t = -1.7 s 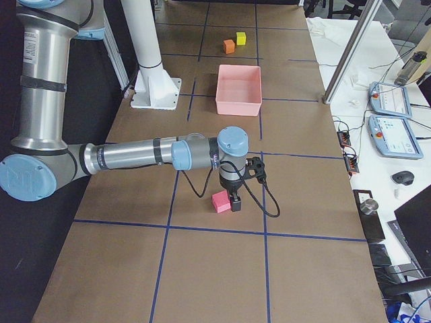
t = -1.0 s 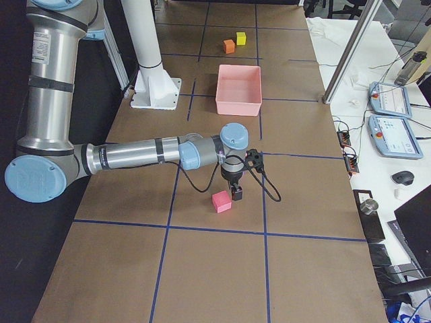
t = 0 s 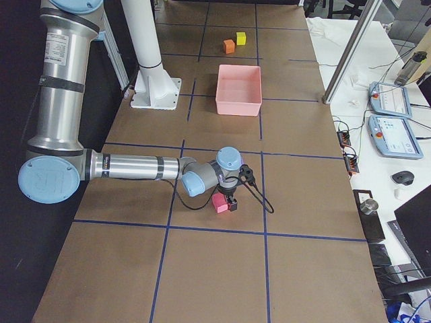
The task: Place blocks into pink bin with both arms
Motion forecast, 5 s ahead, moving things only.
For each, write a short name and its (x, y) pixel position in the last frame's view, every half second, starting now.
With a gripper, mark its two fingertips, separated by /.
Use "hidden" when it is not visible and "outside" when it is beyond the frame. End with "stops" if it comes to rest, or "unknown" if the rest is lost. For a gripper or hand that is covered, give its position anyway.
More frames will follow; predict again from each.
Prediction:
pink block: (221, 201) (221, 203) (224, 191) (232, 149) (237, 111) (232, 86) (233, 89) (234, 96) (235, 102) stops
robot's left gripper: outside outside outside outside outside outside outside outside/(245, 0) (243, 11)/(242, 17) (241, 23)/(242, 29) (241, 30)/(242, 35)
robot's right gripper: (222, 190)/(230, 208) (219, 197)/(226, 212) (222, 193)/(227, 204) (235, 151)/(238, 162) (236, 103)/(236, 112) (233, 82)/(232, 90) (237, 78)/(235, 89) (250, 92)/(252, 105) (258, 122)/(266, 136) (255, 144)/(265, 160) (253, 148)/(263, 164)

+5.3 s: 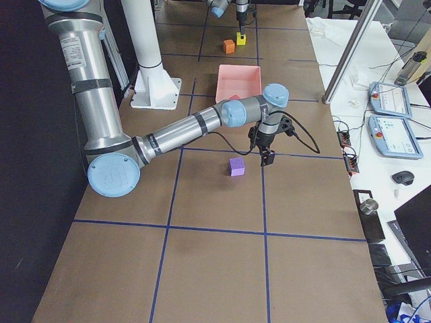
purple block: (236, 166) (236, 166) (236, 166) (236, 166) (236, 166) (236, 166) (236, 166) (236, 166) (236, 166) (237, 164) (242, 148)
yellow block: (241, 38) (242, 38) (243, 37) (243, 41) (241, 57) (239, 74) (239, 85) (239, 90) stops
robot's left gripper: (241, 33)/(241, 39) (239, 36)/(240, 42) (239, 38)/(239, 42) (245, 37)/(245, 40) (251, 46)/(251, 50) (240, 62)/(240, 67) (236, 64)/(237, 72) (236, 65)/(237, 73) (236, 65)/(237, 73) (236, 65)/(237, 73) (235, 58)/(234, 66)
robot's right gripper: (253, 149)/(263, 165) (252, 149)/(262, 166) (252, 150)/(262, 166) (252, 149)/(262, 165) (252, 148)/(262, 164) (251, 145)/(261, 161) (245, 141)/(253, 156) (237, 150)/(241, 165) (232, 161)/(236, 175) (233, 161)/(236, 171) (238, 145)/(241, 154)

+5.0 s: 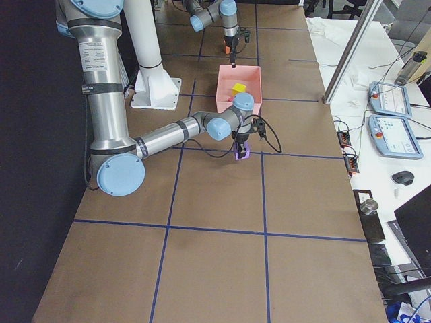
purple block: (242, 151) (240, 123) (239, 95) (234, 94) (229, 95) stops
robot's left gripper: (235, 59)/(234, 67) (240, 40)/(236, 47) (244, 26)/(238, 33) (244, 23)/(237, 29) (243, 23)/(236, 29) (241, 23)/(235, 29) (237, 24)/(235, 31) (231, 33)/(232, 40) (229, 37)/(230, 44) (226, 40)/(228, 48) (226, 43)/(227, 49)
robot's right gripper: (237, 147)/(240, 157) (247, 116)/(248, 125) (237, 92)/(236, 100) (223, 80)/(220, 87) (223, 75)/(218, 86) (228, 76)/(224, 86) (238, 83)/(237, 95) (245, 94)/(246, 107) (245, 98)/(247, 111) stops

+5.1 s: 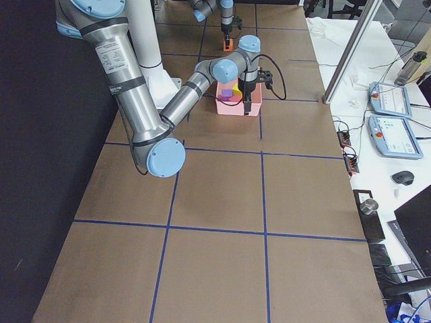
orange block: (228, 45) (231, 45) (232, 45) hidden hidden (234, 79) stops
robot's left gripper: (226, 43)/(227, 49) (227, 44)/(227, 48) (233, 47)/(233, 51) (234, 54)/(234, 59) (234, 53)/(234, 61) (243, 36)/(239, 44) (251, 11)/(245, 17) outside outside outside outside
robot's right gripper: (244, 101)/(246, 114) (243, 101)/(246, 114) (244, 112)/(248, 126) (244, 121)/(250, 136) (244, 122)/(249, 138) (242, 137)/(249, 153) (231, 168)/(241, 187) (216, 197)/(224, 220) (215, 201)/(220, 224) stops

